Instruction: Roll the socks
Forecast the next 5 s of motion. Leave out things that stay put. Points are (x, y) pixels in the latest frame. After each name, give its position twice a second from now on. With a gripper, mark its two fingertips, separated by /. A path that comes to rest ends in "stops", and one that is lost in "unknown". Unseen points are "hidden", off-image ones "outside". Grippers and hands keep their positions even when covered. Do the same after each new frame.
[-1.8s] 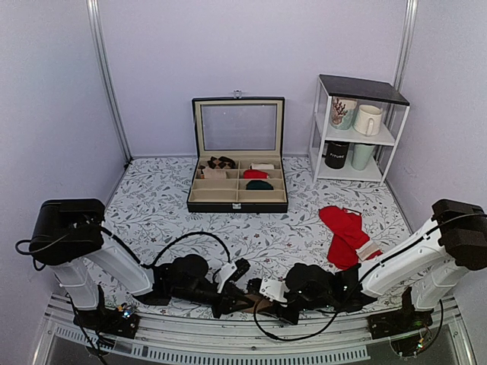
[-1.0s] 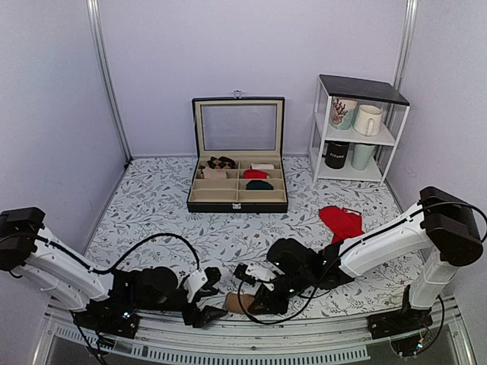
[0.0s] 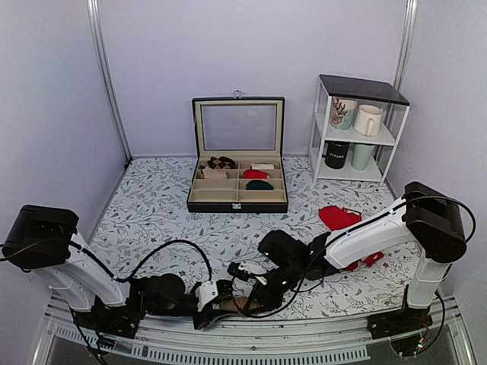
brown rolled sock: (237, 306) (239, 306) (244, 306) (247, 305) (247, 305) (247, 305) (248, 305) (250, 305) (253, 278) (243, 202) (234, 166)
robot's left gripper: (233, 300)/(236, 314) (235, 303)/(237, 311) (237, 305)/(238, 309) (240, 304)/(242, 308) (242, 305)/(243, 308) (243, 305)/(244, 308) (244, 305)/(245, 308) (243, 304)/(245, 310) (214, 264)/(231, 292) (192, 246)/(214, 269) (182, 234)/(205, 256)
robot's right gripper: (247, 313)/(249, 308) (247, 313)/(249, 308) (245, 313)/(251, 302) (252, 306)/(263, 284) (250, 303)/(258, 280) (249, 309)/(255, 289) (251, 312)/(254, 300) (251, 308)/(252, 303) (257, 277)/(259, 273) (247, 175)/(250, 171) (238, 167)/(241, 162)

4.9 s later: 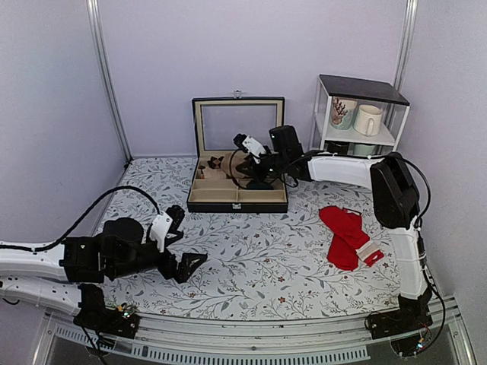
brown rolled sock: (235, 165) (227, 173) (226, 175) (239, 183) (254, 189) (263, 196) (261, 196) (257, 197) (254, 203) (252, 210) (252, 211)
black compartment box with glass lid: (237, 158) (237, 158) (237, 158) (237, 158) (237, 158) (237, 158) (237, 158) (237, 159) (238, 163) (239, 167) (240, 168)
robot's left gripper: (182, 235)/(206, 256) (174, 234)/(199, 253) (172, 232)/(197, 251) (174, 232)/(199, 251) (175, 231)/(200, 250) (175, 232)/(199, 251) (174, 233)/(197, 252) stops
robot's right gripper: (238, 167)/(241, 162) (232, 176)/(234, 170) (229, 176)/(230, 170) (244, 176)/(246, 170) (260, 176)/(262, 169) (267, 194)/(268, 188) (266, 200)/(266, 194) (261, 205)/(262, 200) (257, 213)/(258, 209) (256, 220)/(260, 215) (253, 219)/(260, 213)

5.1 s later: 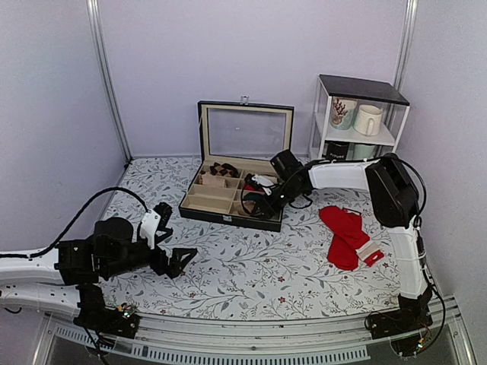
brown rolled sock: (252, 211) (252, 211) (254, 214) (254, 215) stops
robot's right gripper: (253, 219)/(260, 212) (253, 219)/(261, 211) (255, 221)/(264, 213) (255, 225)/(265, 217) (256, 205)/(261, 201) (258, 225)/(262, 222) (260, 226)/(266, 222) (256, 210)/(264, 206) (249, 214)/(259, 210) (239, 219)/(248, 214) (241, 221)/(250, 215)

